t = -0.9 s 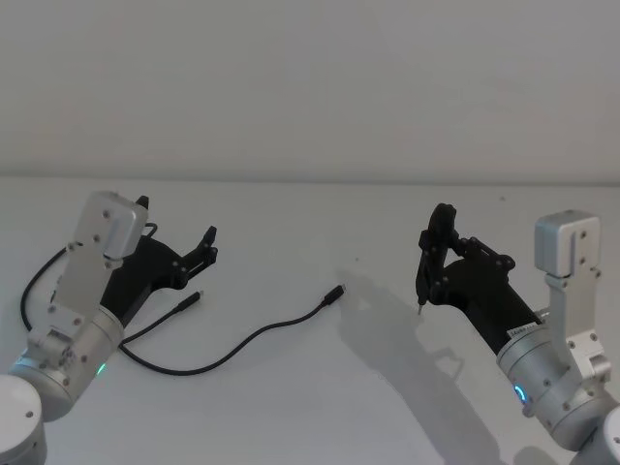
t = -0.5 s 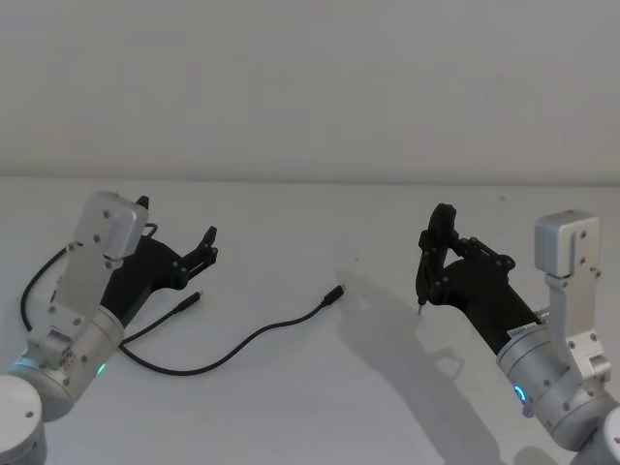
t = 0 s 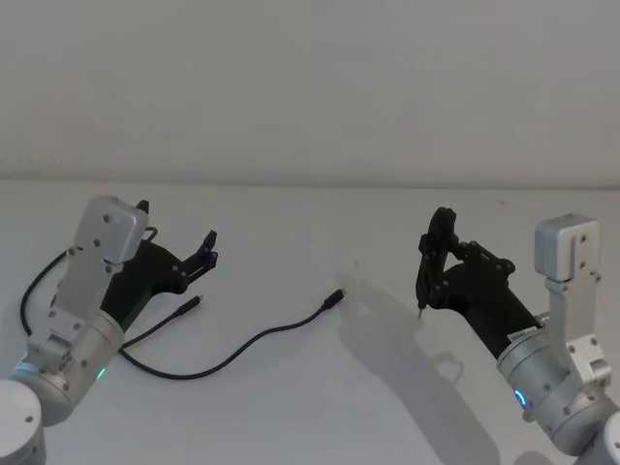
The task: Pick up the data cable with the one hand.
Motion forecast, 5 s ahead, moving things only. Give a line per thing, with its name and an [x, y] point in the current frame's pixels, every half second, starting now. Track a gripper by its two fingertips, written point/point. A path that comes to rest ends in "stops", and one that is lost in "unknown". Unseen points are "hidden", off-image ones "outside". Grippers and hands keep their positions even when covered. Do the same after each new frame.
black pen-shaped tool with metal tip: [433, 258] [433, 258] [426, 250] [414, 234] [401, 219] [393, 211] [393, 212] [395, 215] [395, 218] [384, 219] [368, 224]
left gripper: [144, 201]/[213, 232] [144, 201]/[213, 232] [160, 212]/[225, 245] [190, 239]/[246, 278] [220, 265]/[266, 310] [240, 283]/[279, 331] [247, 291]/[285, 338] [250, 302]/[286, 348] [255, 312]/[282, 345] [261, 319]/[272, 332] [263, 320]/[269, 328]
right gripper: [425, 238]/[449, 234] [425, 238]/[449, 234] [418, 230]/[443, 226] [406, 215]/[430, 211] [393, 200]/[418, 195] [385, 192]/[410, 187] [385, 192]/[409, 188] [388, 195]/[412, 191] [388, 197]/[413, 193] [378, 198]/[401, 195] [360, 203]/[383, 200]

